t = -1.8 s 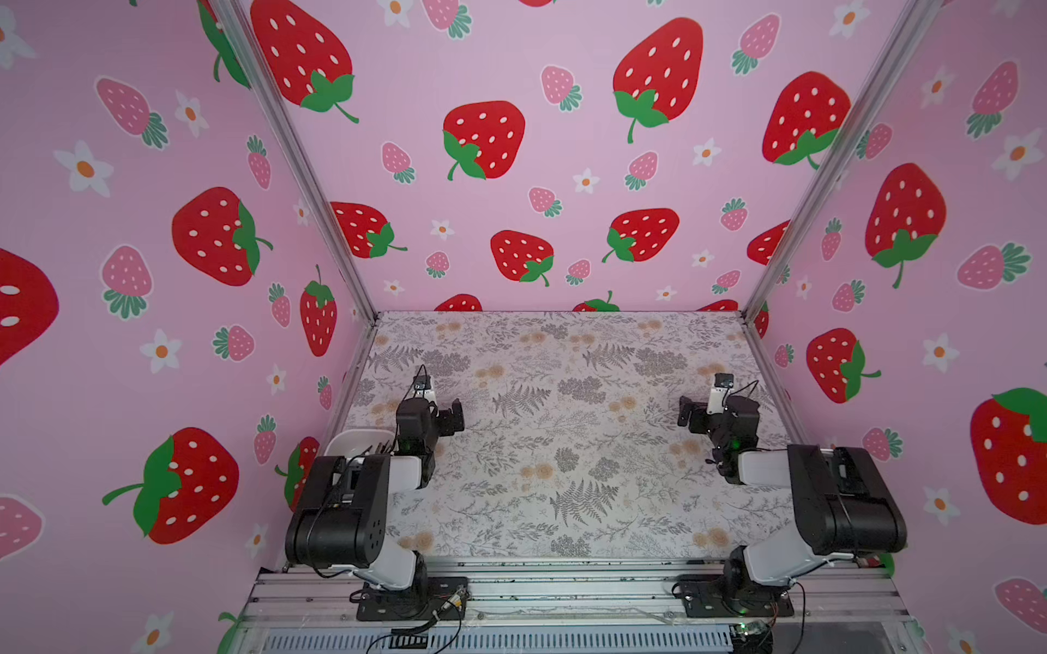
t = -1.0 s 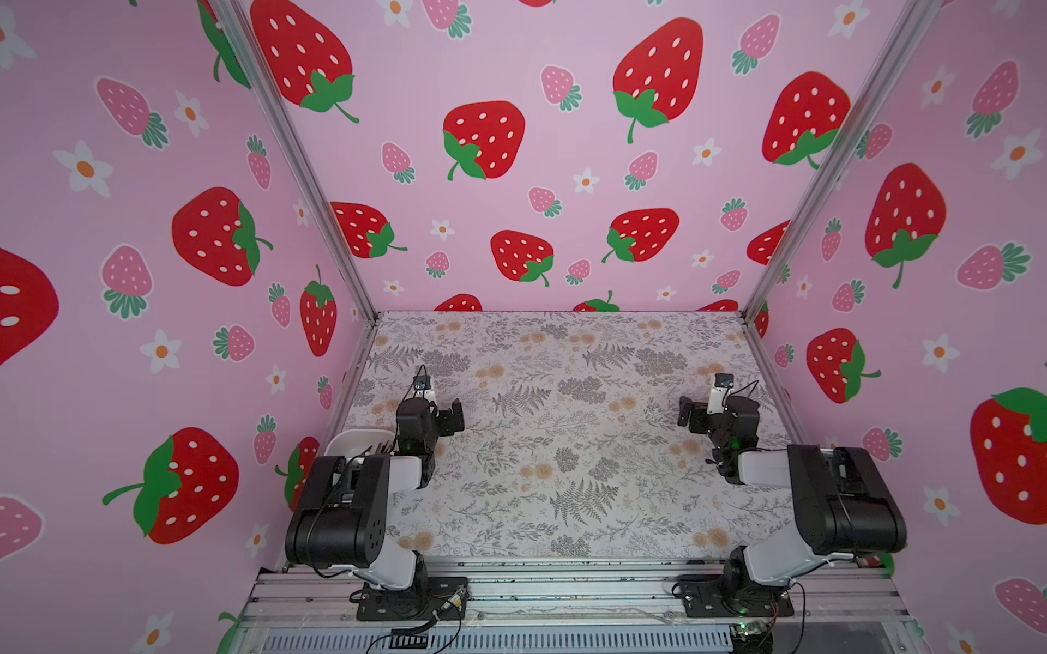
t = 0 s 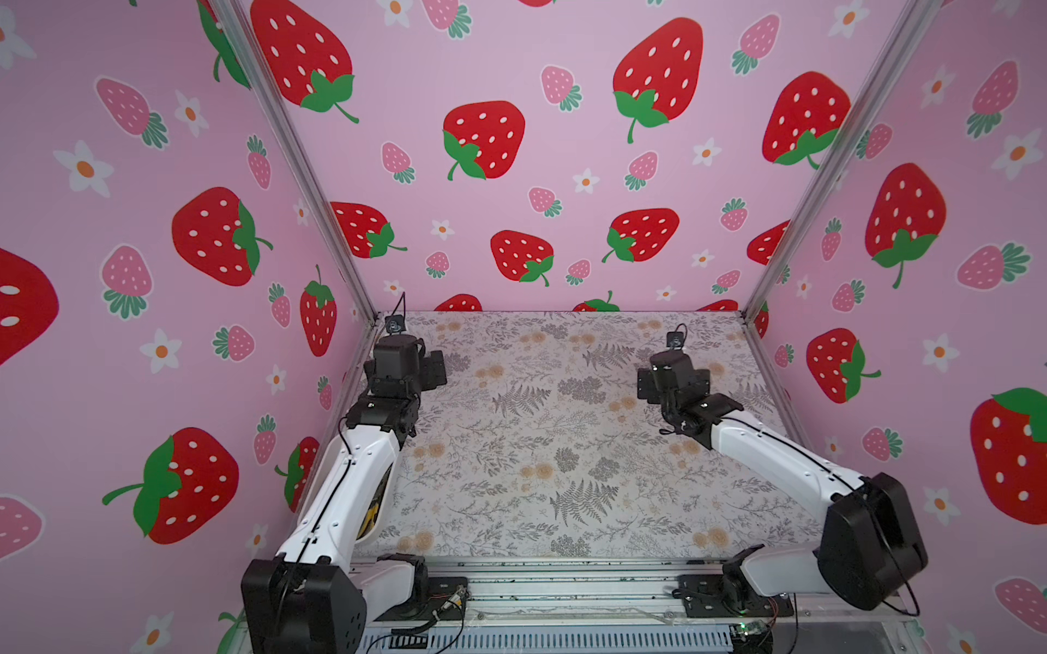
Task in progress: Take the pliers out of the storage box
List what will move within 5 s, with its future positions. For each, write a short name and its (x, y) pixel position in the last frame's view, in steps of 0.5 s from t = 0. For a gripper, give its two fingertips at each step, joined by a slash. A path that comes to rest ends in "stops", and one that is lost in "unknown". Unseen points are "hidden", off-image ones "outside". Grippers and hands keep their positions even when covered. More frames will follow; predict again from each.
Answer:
white storage box: (353, 481) (353, 481) (353, 481) (353, 481) (354, 480) (367, 470) (408, 443) (450, 415) (489, 379) (498, 364) (500, 360)
yellow-handled pliers: hidden hidden (363, 484) (363, 484) hidden hidden hidden (452, 420) (489, 384) (498, 369) (499, 365)
orange-handled pliers: hidden hidden (368, 473) (368, 473) hidden hidden hidden (456, 412) (490, 375) (500, 360) (502, 358)
robot's left gripper: (384, 365)/(430, 358) (342, 429)/(379, 414) (342, 453)/(380, 433) (379, 448)/(412, 432) (397, 443)/(425, 434) (405, 442)/(411, 440) (432, 428)/(435, 428) (492, 387)/(495, 386) (525, 344)/(527, 342) (532, 327)/(534, 324) (530, 327)/(545, 312)
robot's right gripper: (648, 374)/(691, 376) (636, 406)/(679, 404) (634, 411)/(676, 410) (636, 416)/(678, 417) (640, 424)/(681, 426) (641, 423)/(680, 425) (644, 422)/(683, 425) (654, 420)/(693, 424) (650, 423)/(688, 425) (644, 419)/(682, 420) (642, 418)/(680, 419)

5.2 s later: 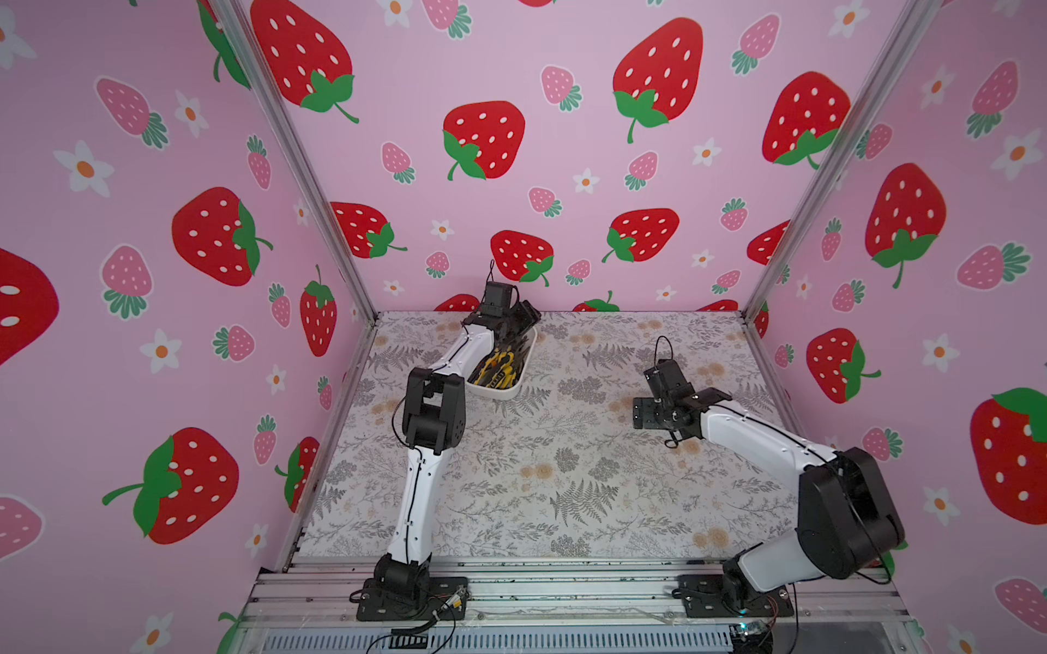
robot's left gripper: (524, 328)/(540, 313) (461, 340)/(483, 334) (459, 384)/(480, 379) (461, 378)/(468, 377) (464, 384)/(468, 383) (467, 396)/(471, 394) (467, 399)/(472, 397) (473, 405)/(478, 403) (464, 408)/(488, 398) (467, 371)/(504, 361) (480, 379)/(502, 377)
robot's right gripper: (641, 414)/(679, 416) (635, 418)/(672, 420) (643, 427)/(680, 429) (646, 432)/(684, 433) (645, 433)/(682, 434) (639, 436)/(676, 437) (637, 437)/(674, 438) (633, 439)/(669, 439) (606, 412)/(641, 410) (566, 389)/(598, 387) (602, 416)/(635, 414)

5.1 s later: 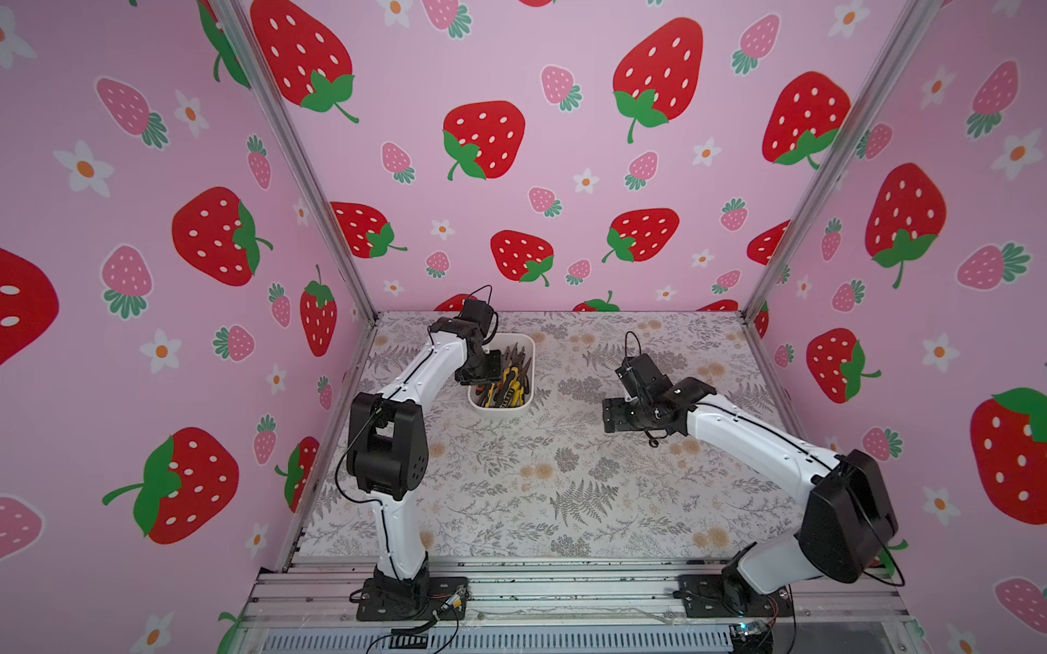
yellow-handled pliers: (499, 378) (499, 378) (499, 378) (499, 378) (499, 374) (505, 375) (537, 386) (553, 378) (564, 386) (573, 393) (577, 395)
robot's left gripper: (481, 381)/(500, 380) (480, 394)/(499, 394) (482, 396)/(494, 396) (486, 396)/(492, 397) (479, 365)/(485, 366) (491, 372)/(497, 373) (518, 402)/(523, 403) (531, 401)/(536, 403) (547, 402)/(553, 404) (560, 407)/(565, 408) (562, 406)/(567, 407)
robot's right gripper: (607, 419)/(640, 418) (613, 426)/(647, 426) (617, 428)/(650, 428) (617, 429)/(650, 429) (619, 427)/(652, 428) (620, 418)/(654, 419) (598, 345)/(634, 353) (578, 354)/(602, 366) (563, 362)/(581, 374) (566, 361)/(571, 365) (574, 362)/(577, 364)

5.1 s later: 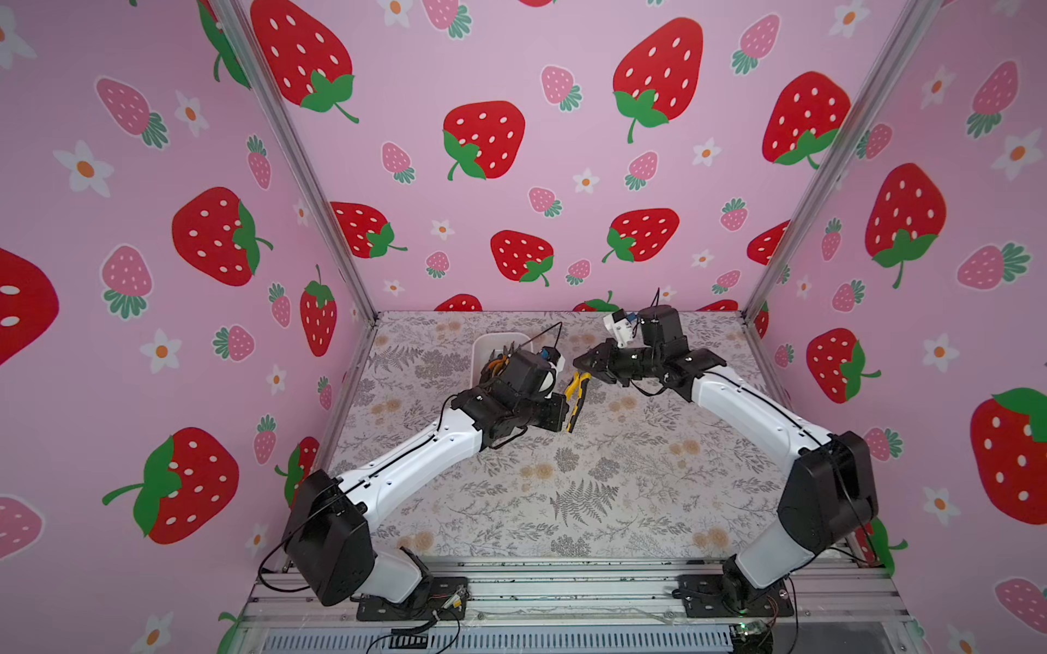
yellow-handled pliers: (578, 396) (582, 394) (584, 389) (584, 390) (586, 393) (579, 391) (573, 388) (573, 388) (573, 389) (594, 385) (635, 377)
robot's left gripper: (562, 406)/(567, 407) (554, 394)/(571, 397) (559, 408)/(572, 411) (563, 406)/(576, 408) (572, 410)/(578, 411) (566, 415)/(571, 416) (549, 410)/(555, 413) (552, 402)/(557, 405) (556, 398)/(560, 401) (553, 390)/(574, 402) (537, 383)/(565, 393)
robot's right gripper: (575, 362)/(578, 365) (588, 362)/(591, 365) (587, 357)/(590, 361) (585, 360)/(588, 363) (586, 364)/(588, 367) (583, 361)/(592, 372) (595, 346)/(610, 355) (583, 358)/(597, 368) (582, 364)/(589, 369) (589, 368)/(597, 373) (667, 344)/(676, 346)

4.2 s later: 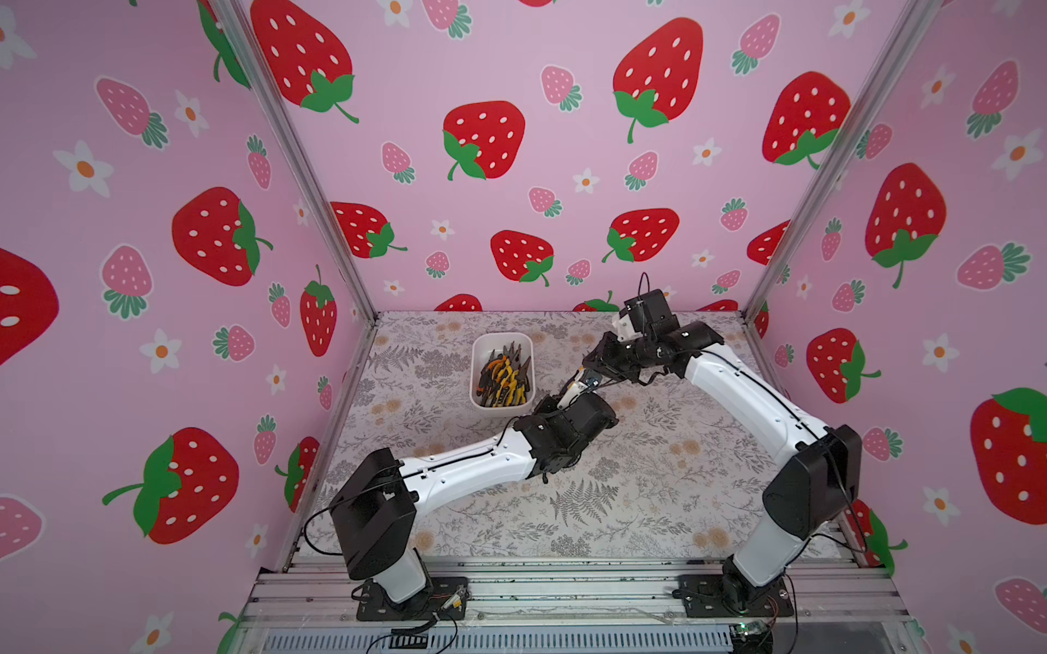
yellow-handled pliers: (573, 389) (613, 382) (654, 374) (687, 368) (685, 366) (685, 366) (685, 366) (685, 366) (685, 366) hidden hidden
robot's left gripper: (556, 399)/(561, 402) (546, 381)/(573, 393) (536, 401)/(562, 412) (539, 413)/(563, 422) (537, 415)/(560, 423) (535, 417)/(557, 425) (530, 415)/(552, 421) (508, 386)/(531, 389) (493, 360)/(508, 366) (486, 363)/(500, 372) (479, 364)/(491, 372)
robot's right gripper: (582, 363)/(590, 368) (617, 364)/(626, 368) (687, 354)/(697, 356) (680, 344)/(688, 345) (677, 347)/(685, 348) (674, 351)/(682, 351) (670, 352)/(683, 353) (682, 328)/(698, 331) (634, 382)/(651, 383) (639, 399)/(656, 400) (640, 404)/(656, 405)

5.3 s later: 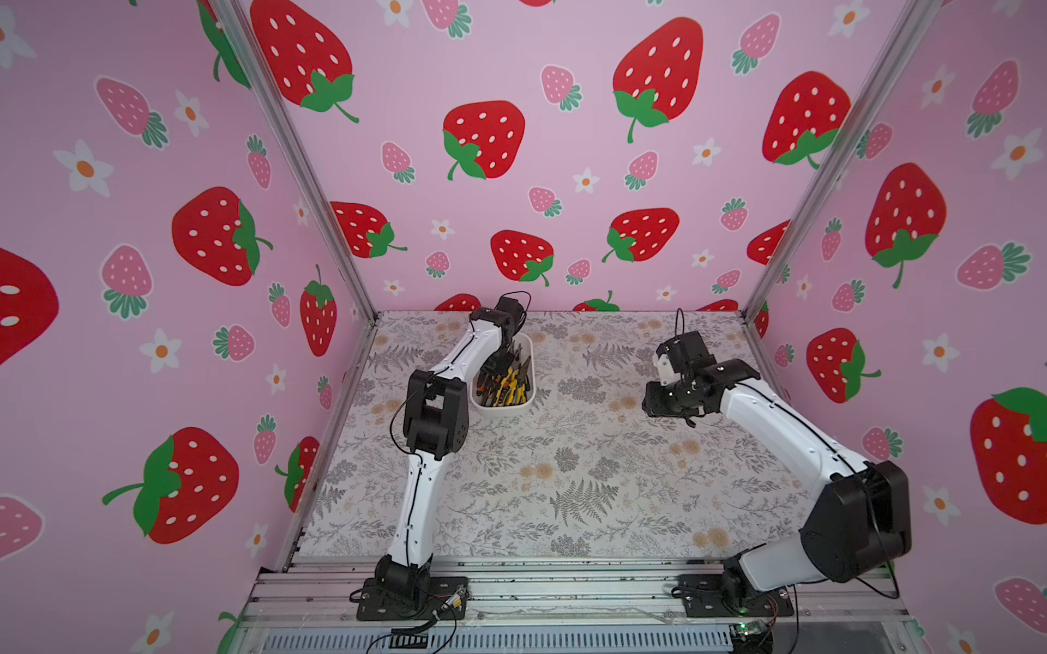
orange-handled pliers: (504, 371) (505, 370) (506, 369) (507, 368) (506, 369) (506, 370) (517, 373) (545, 379) (554, 379) (564, 379) (574, 388)
robot's left gripper: (485, 369)/(489, 371) (484, 368)/(488, 370) (481, 349)/(484, 351) (479, 335)/(483, 337) (474, 330)/(478, 332) (472, 340)/(475, 342) (492, 364)/(497, 365) (520, 400)/(524, 400) (537, 405)/(542, 405) (543, 406)/(548, 407) (552, 416)/(557, 417)
robot's right gripper: (641, 406)/(655, 407) (639, 408)/(653, 409) (640, 415)/(653, 416) (641, 413)/(655, 414) (640, 414)/(653, 415) (624, 422)/(636, 422) (608, 407)/(620, 409) (568, 399)/(579, 399) (554, 406)/(565, 406) (567, 405)/(580, 405) (579, 362)/(596, 364)

